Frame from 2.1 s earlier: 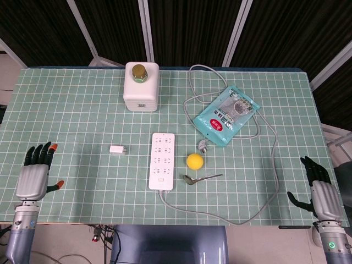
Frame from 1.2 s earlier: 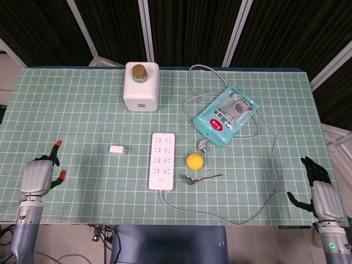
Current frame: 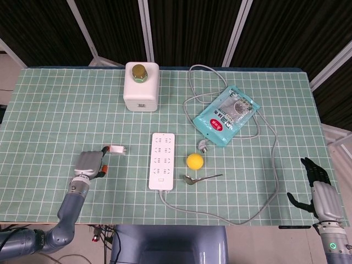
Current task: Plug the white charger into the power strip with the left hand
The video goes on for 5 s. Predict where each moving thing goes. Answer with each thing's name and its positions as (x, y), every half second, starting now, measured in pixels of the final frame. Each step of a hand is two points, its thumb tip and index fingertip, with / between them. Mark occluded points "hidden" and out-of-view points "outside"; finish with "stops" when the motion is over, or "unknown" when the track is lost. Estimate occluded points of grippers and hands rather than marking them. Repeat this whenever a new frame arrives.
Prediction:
white charger: (117, 150) (124, 150) (129, 150) (131, 151) (131, 151) (131, 151) (132, 150) (134, 147) (140, 138) (151, 137) hidden
left hand: (105, 166)/(108, 148) (112, 165)/(116, 147) (120, 164)/(125, 145) (121, 162)/(125, 143) (119, 159)/(123, 140) (125, 158)/(129, 142) (129, 156)/(131, 144) (132, 151)/(133, 141) (137, 143)/(140, 132) (148, 143)/(153, 133) (153, 143)/(157, 135)

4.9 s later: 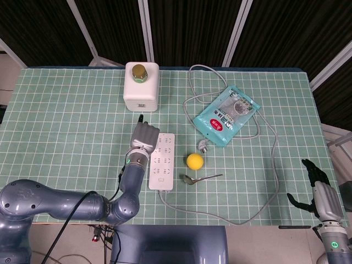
left hand: (152, 143)/(156, 135) (155, 145)/(159, 137) (156, 145)/(160, 137) (157, 146)/(161, 137) (157, 146)/(161, 138) (159, 147)/(163, 139) (161, 148)/(165, 140) (162, 148)/(166, 140) (160, 143)/(167, 122) (174, 135)/(173, 130) (178, 142)/(169, 141)

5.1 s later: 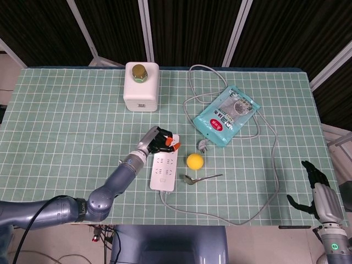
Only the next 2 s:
left hand: (179, 144)/(168, 144) (178, 144)/(166, 144) (181, 147)/(170, 146) (183, 148)/(174, 147) (174, 150)/(172, 132)

